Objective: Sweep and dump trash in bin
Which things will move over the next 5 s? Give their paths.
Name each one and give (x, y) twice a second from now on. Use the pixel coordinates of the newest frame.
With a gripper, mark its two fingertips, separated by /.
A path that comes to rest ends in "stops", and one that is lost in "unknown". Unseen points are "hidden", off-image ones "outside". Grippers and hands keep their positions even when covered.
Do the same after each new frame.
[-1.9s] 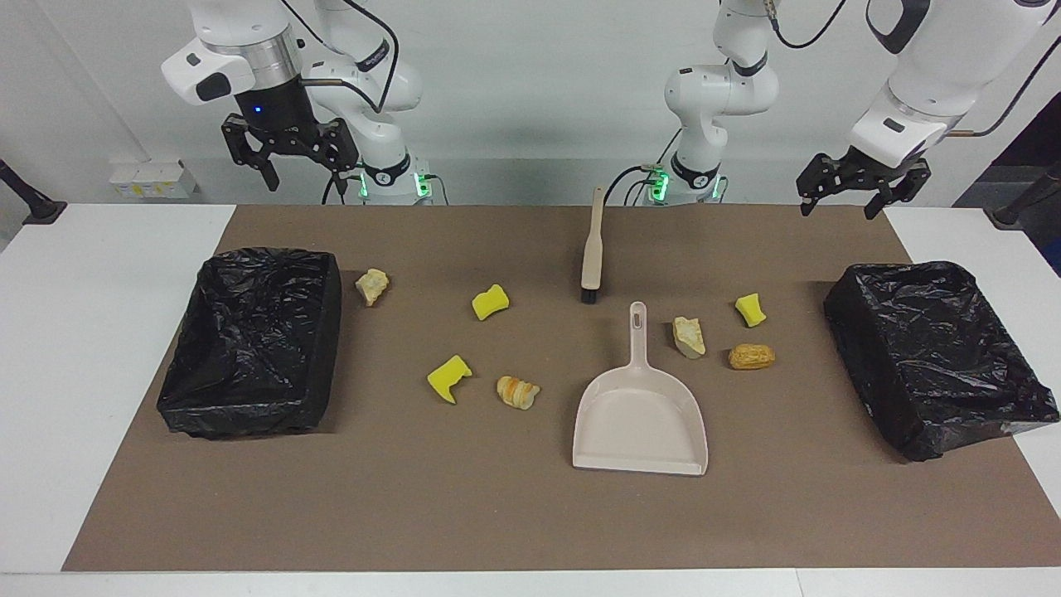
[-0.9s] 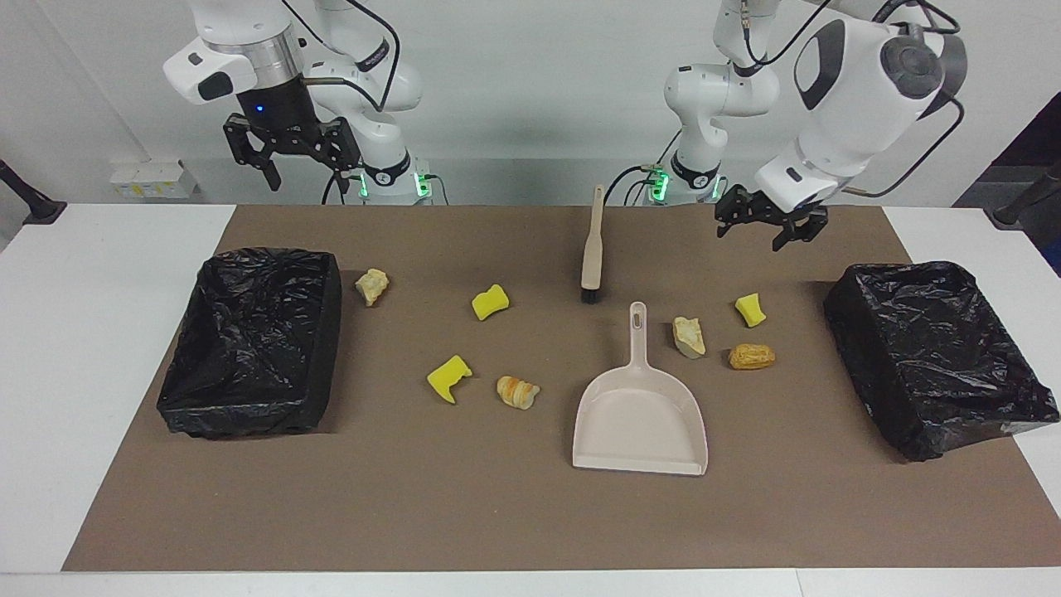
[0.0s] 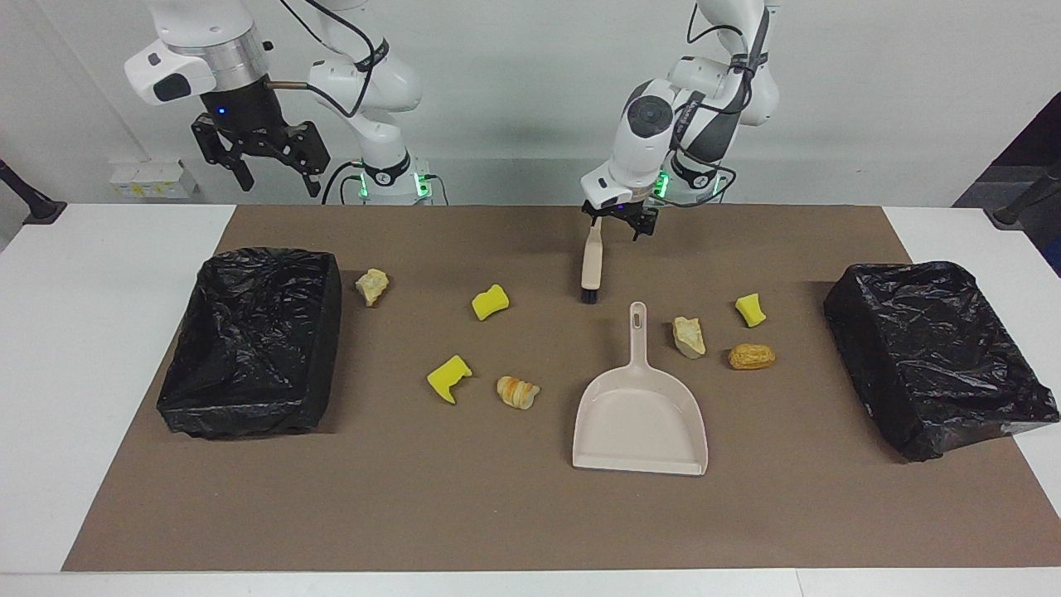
beige hand brush: (592, 252) (592, 252) (592, 252) (601, 254) (661, 258) (742, 288) (795, 323) (777, 337) (755, 335) (786, 321) (805, 297)
golden bread roll: (751, 355) (751, 355) (751, 355) (751, 355) (751, 355) (751, 355) (751, 355) (731, 350) (712, 345) stops
robot's left gripper: (594, 225)/(632, 238) (569, 217)/(605, 228) (576, 220)/(601, 227) (597, 222)/(608, 225) (658, 211)/(670, 214) (738, 247)/(751, 248) (790, 287)/(803, 287) (784, 306)/(796, 311) (759, 295)/(770, 302) (800, 282)/(813, 286) (788, 261)/(800, 259)
robot's right gripper: (250, 187)/(313, 193) (245, 186)/(306, 193) (247, 172)/(308, 179) (285, 193)/(348, 197) (413, 272)/(471, 277) (518, 287)/(571, 292) (578, 312)/(627, 314) (602, 324)/(649, 324) (608, 340)/(649, 338) (627, 340)/(642, 339) (604, 320)/(620, 315)

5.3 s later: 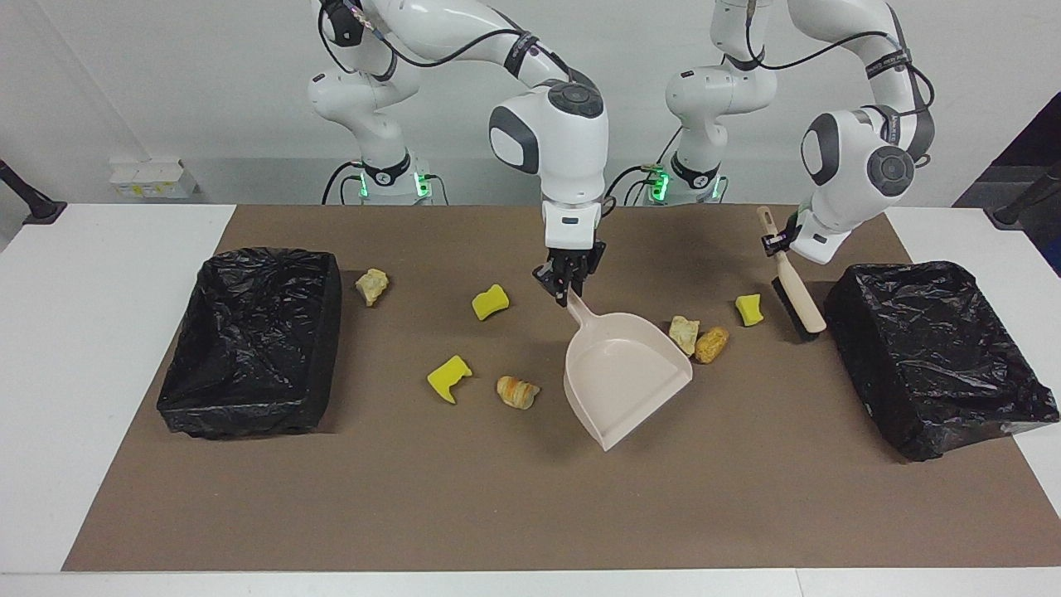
beige hand brush: (792, 287) (767, 307) (747, 323) (716, 325) (664, 317) (618, 310) (661, 324) (693, 319) (690, 301) (644, 274) (634, 258)
beige dustpan: (623, 370) (592, 339) (577, 332) (580, 333) (582, 332) (582, 333) (584, 337) (578, 340) (531, 336) (428, 330) (316, 316)
pale bread chunk: (683, 337) (683, 337) (681, 335) (663, 332) (619, 325) (566, 313) (568, 319) (561, 322) (516, 317) (418, 307) (312, 293)
golden bread roll: (711, 345) (711, 345) (705, 348) (683, 352) (639, 351) (582, 343) (582, 351) (575, 354) (527, 350) (423, 344) (307, 331)
yellow sponge piece: (749, 308) (743, 317) (728, 330) (698, 332) (645, 323) (592, 316) (599, 328) (594, 331) (550, 327) (452, 322) (341, 309)
robot's left gripper: (770, 254)/(781, 251) (737, 276)/(748, 274) (734, 292)/(745, 292) (703, 291)/(714, 292) (655, 283)/(666, 285) (602, 274)/(614, 276) (645, 290)/(656, 290) (679, 284)/(691, 282) (671, 266)/(683, 264) (619, 239)/(630, 237) (614, 223)/(625, 222)
robot's right gripper: (562, 304)/(575, 296) (527, 299)/(532, 287) (514, 309)/(516, 296) (514, 321)/(515, 308) (517, 320)/(517, 307) (518, 322)/(517, 309) (515, 336)/(513, 322) (505, 343)/(504, 330) (456, 333)/(456, 318) (337, 323)/(341, 308) (225, 305)/(232, 290)

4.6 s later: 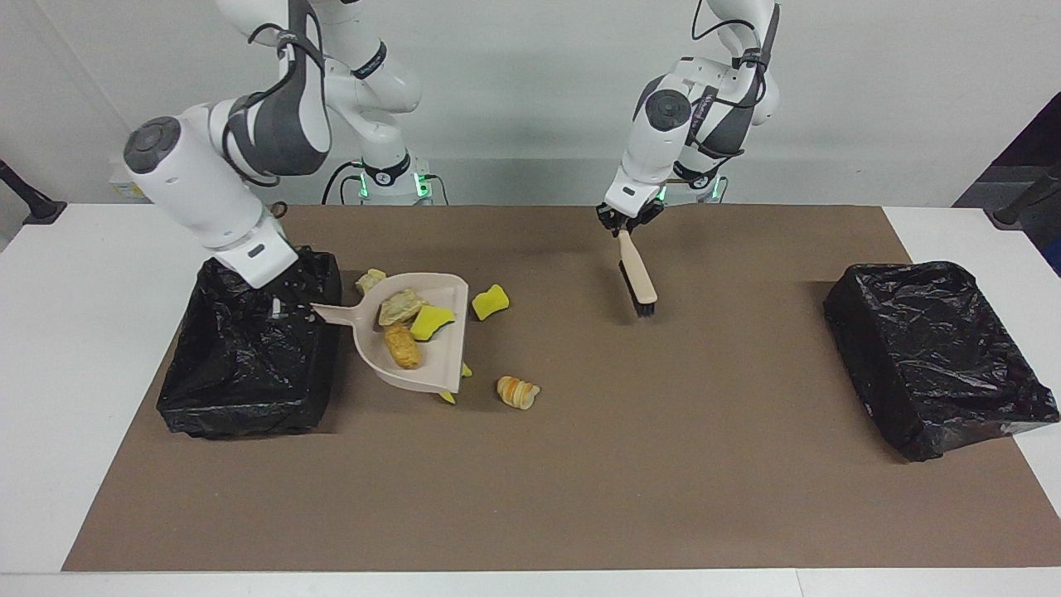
beige hand brush: (635, 269) (633, 256) (618, 248) (607, 242) (600, 240) (599, 240) (599, 239) (599, 239) (599, 239) hidden hidden
beige dustpan: (406, 330) (299, 314) (239, 300) (220, 301) (206, 298) (216, 302) (285, 323) (398, 363) (512, 397) (613, 403) (624, 403)
pale bread chunk: (398, 307) (295, 290) (237, 277) (240, 285) (277, 303) (292, 308) stops
golden bread roll: (401, 345) (289, 329) (230, 313) (236, 323) (284, 335) (303, 338) (303, 338) hidden (303, 338) stops
yellow sponge piece: (431, 322) (324, 307) (264, 296) (269, 306) (298, 309) (307, 307) (307, 307) hidden (307, 307) stops
robot's left gripper: (614, 235)/(625, 233) (614, 223)/(624, 222) (595, 220)/(605, 219) (586, 213)/(596, 212) (585, 219)/(612, 216) (634, 264)/(674, 259) (696, 307)/(738, 302) (751, 327)/(799, 323) (780, 295)/(834, 293) (787, 282)/(843, 282) (793, 281)/(849, 282)
robot's right gripper: (316, 322)/(320, 307) (209, 302)/(217, 287) (131, 276)/(138, 261) (131, 282)/(138, 267) (103, 260)/(113, 245) (90, 235)/(103, 221) (219, 252)/(236, 242) (348, 266)/(368, 262) (494, 311)/(513, 310) (595, 321)/(611, 319) (607, 326)/(623, 325)

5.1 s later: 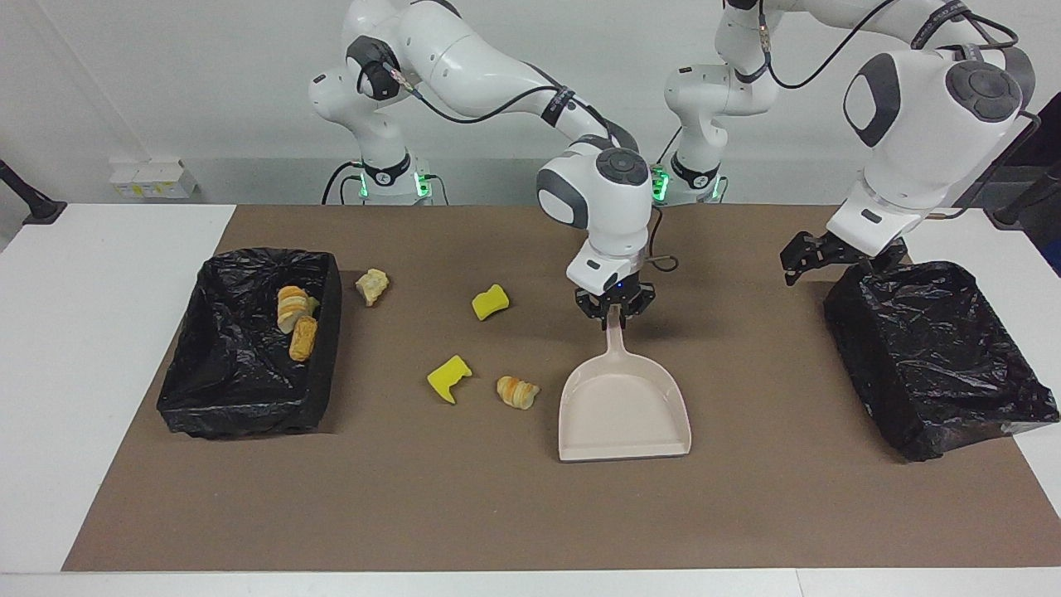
beige dustpan: (623, 403) (622, 403) (622, 403) (622, 403) (622, 403) (631, 411) (676, 422) (735, 419) (755, 397) (741, 363) (726, 343)
robot's left gripper: (793, 281)/(850, 282) (794, 283)/(851, 284) (752, 318)/(807, 323) (628, 331)/(676, 337) (588, 325)/(626, 327) (607, 332)/(622, 332) (676, 340)/(692, 343) (771, 338)/(788, 345) (812, 336)/(826, 349) (815, 323)/(824, 337) (801, 313)/(808, 326)
robot's right gripper: (605, 327)/(621, 326) (590, 335)/(624, 332) (469, 326)/(525, 332) (343, 256)/(404, 266) (322, 188)/(382, 195) (286, 198)/(347, 202) (284, 200)/(345, 205) (290, 200)/(352, 203) (371, 191)/(430, 192) (483, 176)/(534, 176) (556, 190)/(599, 189)

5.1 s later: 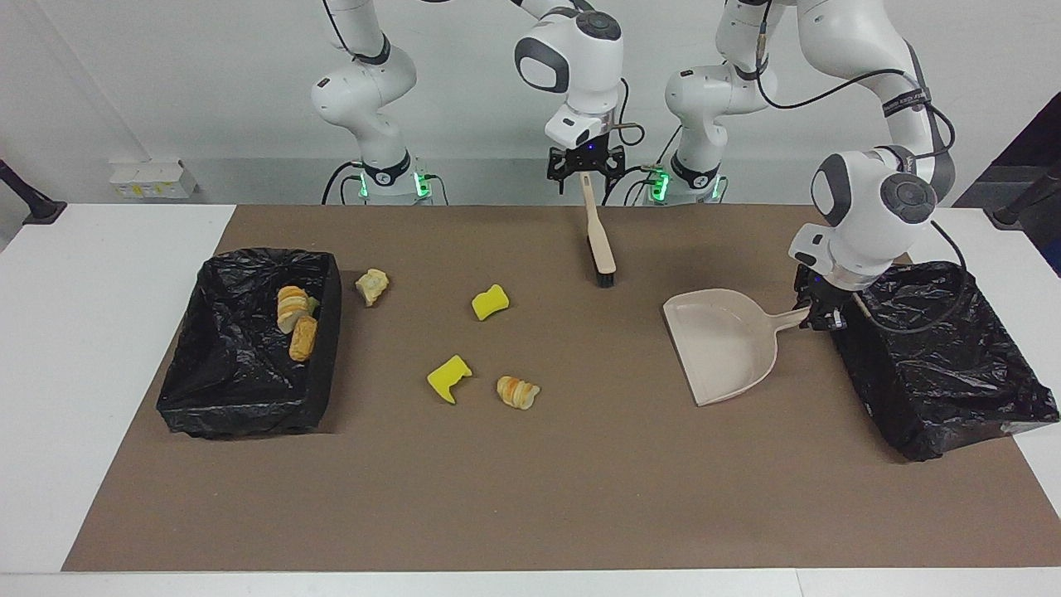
beige hand brush: (599, 239) (599, 239) (599, 239) (599, 239) (600, 240) (593, 250) (555, 256) (481, 264) (416, 261) (379, 249) (364, 250)
beige dustpan: (724, 342) (724, 342) (724, 342) (724, 342) (724, 342) (718, 342) (706, 342) (696, 343) (662, 341) (634, 332) (632, 330)
robot's left gripper: (800, 312)/(806, 326) (799, 313)/(805, 326) (799, 313)/(805, 326) (799, 313)/(805, 326) (799, 313)/(805, 326) (796, 314)/(802, 327) (778, 316)/(783, 329) (772, 315)/(778, 328) (720, 311)/(726, 324) (700, 300)/(706, 313) (700, 299)/(706, 312)
robot's right gripper: (564, 193)/(606, 192) (567, 208)/(604, 206) (563, 197)/(598, 194) (573, 199)/(603, 195) (585, 201)/(595, 200) (582, 211)/(592, 210) (573, 215)/(585, 215) (493, 214)/(505, 217) (411, 217)/(423, 221) (384, 201)/(396, 204) (373, 202)/(384, 205)

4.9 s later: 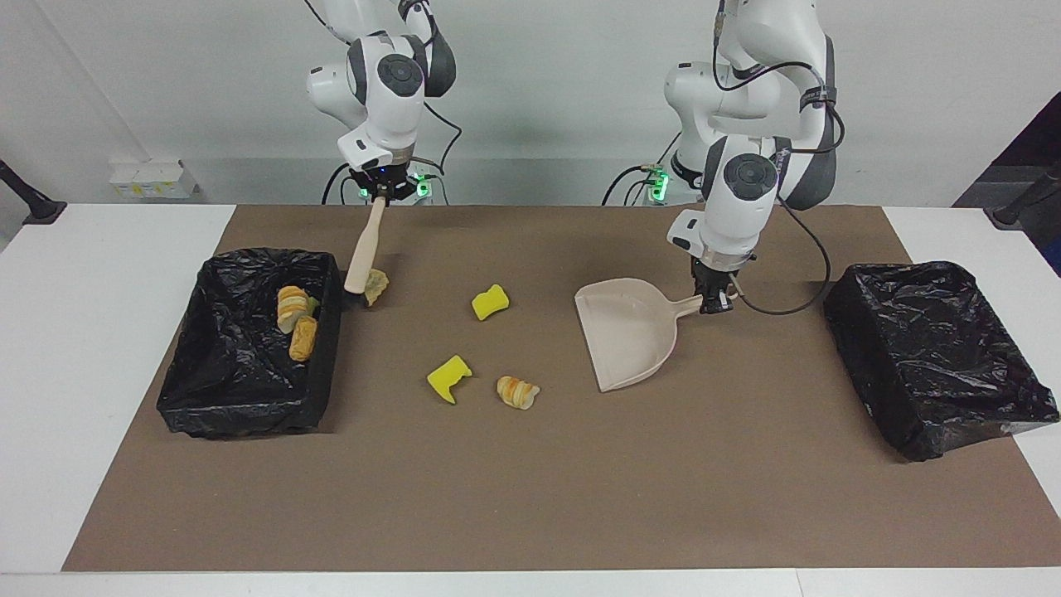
beige hand brush: (365, 249) (360, 254) (420, 287) (451, 289) (401, 275) (388, 268) (459, 295) (541, 290) (588, 257) (585, 246) (480, 306)
pale bread chunk: (371, 285) (366, 285) (400, 290) (409, 292) (409, 292) (409, 292) (477, 317) (560, 317) (596, 312) (605, 309) (605, 308)
yellow sponge piece: (491, 302) (491, 302) (491, 302) (491, 302) (491, 302) (491, 302) (509, 305) (560, 292) (597, 278) (616, 267) (618, 265)
robot's right gripper: (375, 201)/(387, 204) (369, 204)/(380, 207) (422, 238)/(433, 239) (456, 238)/(468, 238) (395, 214)/(407, 216) (393, 216)/(404, 217) (464, 245)/(475, 245) (545, 242)/(556, 242) (589, 204)/(600, 203) (584, 191)/(596, 189) (480, 248)/(493, 249)

